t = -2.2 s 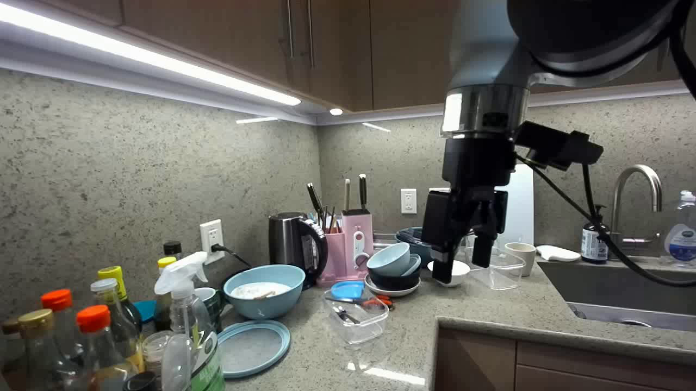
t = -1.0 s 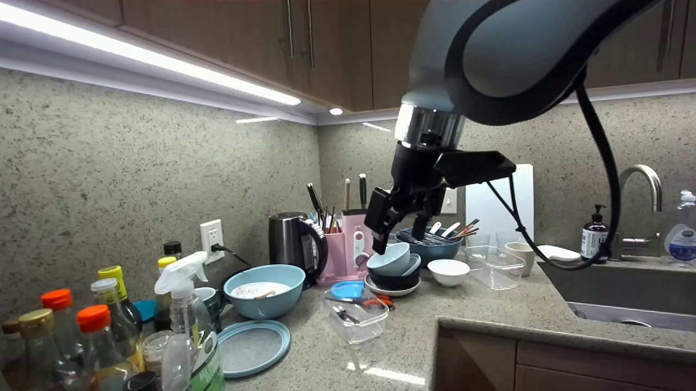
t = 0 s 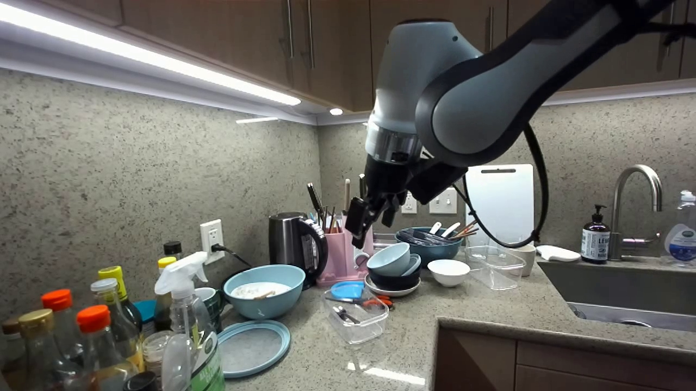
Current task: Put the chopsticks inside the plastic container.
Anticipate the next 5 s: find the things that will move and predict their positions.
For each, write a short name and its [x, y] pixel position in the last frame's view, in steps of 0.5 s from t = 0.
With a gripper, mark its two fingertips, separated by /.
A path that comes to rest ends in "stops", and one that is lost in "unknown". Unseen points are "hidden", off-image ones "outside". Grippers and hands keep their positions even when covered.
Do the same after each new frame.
gripper: [385, 226]/[358, 245] [347, 239]/[323, 261] [323, 246]/[301, 269] [320, 255]/[292, 274] [312, 246]/[281, 261] [310, 260]/[276, 272] [299, 272]/[261, 275] [286, 289]/[245, 287] [266, 308]/[224, 299] [275, 295]/[237, 285] [273, 301]/[237, 292]

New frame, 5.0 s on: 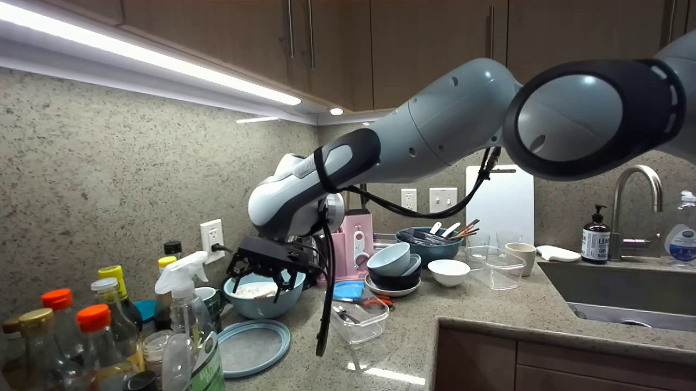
wooden chopstick: [262, 295] [256, 293] [250, 290] [244, 287] [234, 280] [225, 273] [231, 270] [252, 261] [265, 261] [295, 262] [319, 268]
wooden chopstick: [266, 295] [260, 293] [254, 291] [247, 288] [237, 281] [227, 274] [233, 271] [254, 262] [267, 262] [297, 263] [322, 270]
gripper: [273, 301]/[237, 292] [260, 306]/[239, 302] [246, 306]/[243, 305] [239, 304]/[236, 303] [219, 306]/[215, 305] [222, 292]/[218, 291] [226, 289]/[222, 287] [253, 270]/[250, 269] [257, 270]/[254, 269] [284, 276]/[281, 275] [311, 280]/[308, 278]

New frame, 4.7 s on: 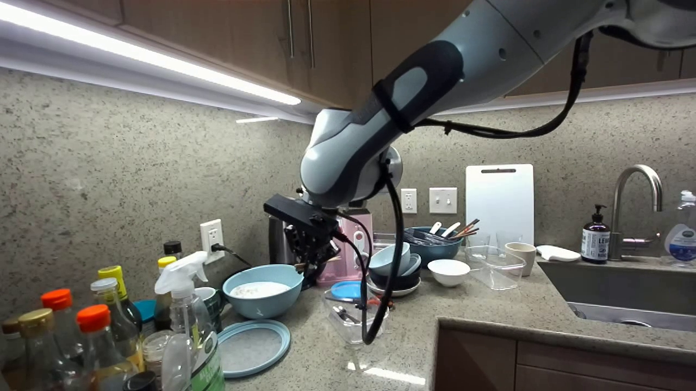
wooden chopstick: [318, 263] [320, 274] [315, 296] [324, 298] [336, 293] [340, 291] [355, 290] [352, 289] [331, 289] [331, 290] [338, 287]
wooden chopstick: [320, 264] [323, 275] [318, 296] [326, 298] [338, 293] [343, 291] [357, 290] [354, 289] [334, 289] [334, 290] [340, 287]
clear plastic container: [359, 321] [359, 321] [359, 321] [359, 321] [359, 321] [359, 321] [359, 321] [359, 313] [343, 305] stops
small metal utensil: [346, 316] [346, 316] [346, 316] [346, 316] [346, 316] [346, 316] [346, 316] [346, 310] [328, 306] stops
gripper: [305, 275]/[302, 273] [306, 282]/[303, 280] [296, 301]/[292, 299] [299, 296]/[296, 294] [323, 285]/[319, 284] [328, 284]/[325, 282] [345, 281]/[342, 280] [346, 277]/[343, 276] [315, 277]/[312, 275] [325, 282]/[321, 281] [344, 277]/[341, 276]

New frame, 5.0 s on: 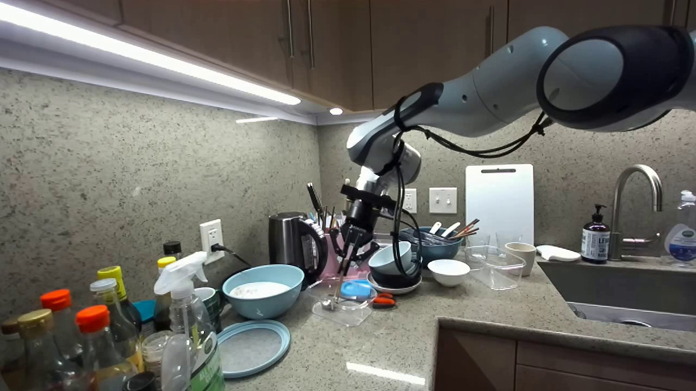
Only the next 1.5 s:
wooden chopstick: [338, 287] [334, 288] [335, 302] [334, 302]
wooden chopstick: [340, 287] [340, 289] [350, 300] [352, 300]
gripper: [344, 277]/[341, 276] [338, 276]/[334, 275] [344, 279]/[328, 272] [352, 277]/[321, 264]

